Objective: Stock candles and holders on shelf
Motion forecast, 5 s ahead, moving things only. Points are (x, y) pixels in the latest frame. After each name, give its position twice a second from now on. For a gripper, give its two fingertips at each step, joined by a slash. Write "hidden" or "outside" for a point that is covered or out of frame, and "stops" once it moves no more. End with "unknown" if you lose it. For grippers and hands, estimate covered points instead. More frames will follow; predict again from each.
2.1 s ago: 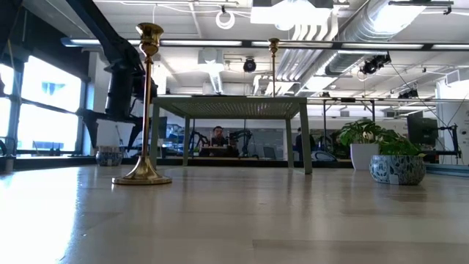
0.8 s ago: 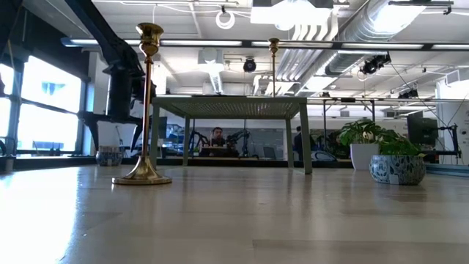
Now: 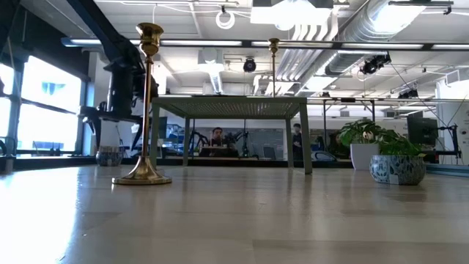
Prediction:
small blue patterned candle pot: (109, 158) (109, 158) (107, 158) (106, 158) (106, 158) (106, 158) (107, 158) (111, 158) (112, 158) (116, 156) (123, 131)
robot's left gripper: (101, 149)/(132, 151) (95, 147)/(126, 150) (95, 161)/(126, 162) (95, 163)/(125, 162) (91, 156)/(120, 155) (93, 156)/(117, 155) (98, 158)/(120, 157) (101, 162)/(124, 161) (101, 163)/(124, 161) (105, 157)/(130, 156) (114, 138)/(139, 135)
robot's right gripper: outside outside/(337, 2) (336, 0)/(334, 3) outside/(331, 1) outside/(332, 2) (335, 3)/(332, 7) (335, 3)/(332, 7) (336, 2)/(332, 7) (337, 3)/(333, 7) (337, 3)/(333, 7) outside/(337, 4)

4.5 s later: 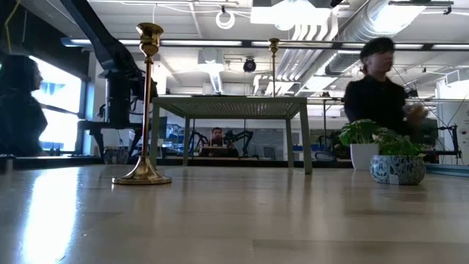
small blue patterned candle pot: (116, 156) (123, 131) (136, 103) (170, 63) (193, 62) (201, 86) (201, 98) stops
robot's left gripper: (105, 157)/(130, 156) (114, 138)/(139, 135) (126, 103)/(147, 94) (166, 64)/(179, 49) (188, 69)/(204, 56) (194, 92)/(212, 82) (194, 103)/(212, 95) (190, 104)/(210, 96) (188, 98)/(211, 91) (193, 39)/(214, 32) outside
robot's right gripper: (337, 3)/(333, 7) outside/(337, 4) outside outside outside/(342, 1) outside/(343, 0) outside/(343, 1) outside/(343, 1) outside/(343, 1) outside/(345, 2) outside

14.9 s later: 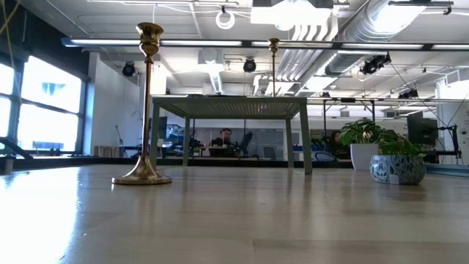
brass candlestick: hidden hidden (214, 1) (217, 2) (229, 4) (287, 2) (339, 2) (355, 5) (324, 15) (299, 24) (285, 36)
robot's right gripper: outside outside outside outside outside outside outside outside outside (290, 1)/(290, 1) (278, 37)/(278, 37)

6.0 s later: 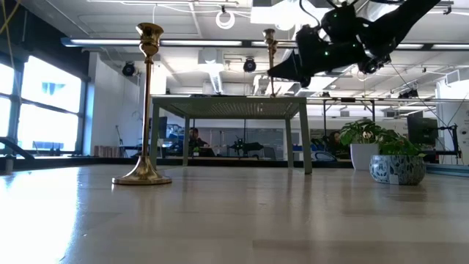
robot's right gripper: (268, 74)/(268, 75) (270, 79)/(270, 79) (270, 79)/(271, 83) (271, 72)/(273, 82) (298, 43)/(295, 60) (338, 1)/(332, 26) outside/(338, 23) outside (391, 20)/(366, 59) (402, 105)/(400, 122) (399, 134)/(394, 143)

